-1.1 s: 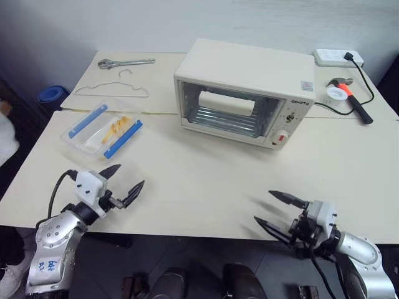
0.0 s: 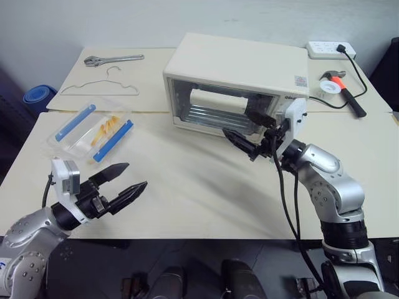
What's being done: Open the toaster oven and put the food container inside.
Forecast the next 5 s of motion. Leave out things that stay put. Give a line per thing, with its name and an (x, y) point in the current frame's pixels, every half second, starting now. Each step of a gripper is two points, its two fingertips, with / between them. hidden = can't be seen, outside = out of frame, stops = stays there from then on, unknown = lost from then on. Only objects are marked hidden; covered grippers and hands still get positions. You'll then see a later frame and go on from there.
clear food container with blue latches: (92, 133) (93, 133) (95, 132) (97, 131) (98, 131) (102, 131) (98, 129) (96, 127) (101, 127) (102, 133) (142, 139)
glass toaster oven door with white handle: (217, 110) (213, 124) (214, 133) (212, 148) (211, 157) (214, 158) (211, 157) (208, 157) stops
left gripper: (129, 164)/(147, 182) (137, 145)/(154, 159) (159, 113)/(164, 117) (174, 139)/(175, 141) (133, 166)/(142, 164) (52, 180)/(76, 170) (49, 156)/(68, 149) (81, 139)/(84, 142) (82, 140)/(84, 143) (74, 138)/(75, 146) (107, 130)/(108, 140)
right gripper: (245, 112)/(222, 129) (229, 134)/(213, 161) (232, 149)/(216, 176) (262, 167)/(245, 193) (270, 169)/(254, 197) (241, 153)/(229, 189) (232, 149)/(221, 186) (231, 150)/(219, 186) (231, 147)/(218, 182) (234, 150)/(220, 185) (244, 163)/(231, 194)

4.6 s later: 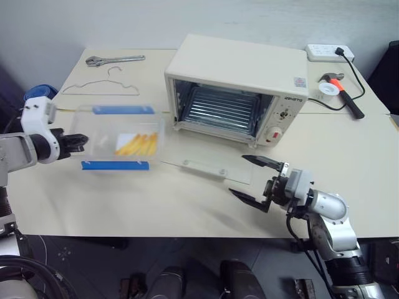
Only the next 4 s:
clear food container with blue latches: (117, 137) (152, 139) (186, 141) (205, 136) (212, 123) (217, 107) stops
glass toaster oven door with white handle: (209, 157) (206, 157) (203, 156) (206, 156) (208, 155) (207, 154) (206, 153) (207, 140) (217, 108)
left gripper: (88, 138)/(84, 148) (114, 127)/(117, 137) (141, 116)/(149, 126) (161, 139)/(164, 146) (191, 143)/(191, 145) (199, 122)/(199, 124) (157, 143)/(164, 162) (136, 149)/(144, 177) (113, 167)/(128, 191)
right gripper: (241, 156)/(228, 189) (245, 166)/(232, 196) (248, 175)/(236, 203) (233, 180)/(228, 194) (222, 152)/(221, 154) (228, 128)/(226, 130) (258, 158)/(258, 160) (242, 153)/(241, 157) (252, 156)/(249, 172)

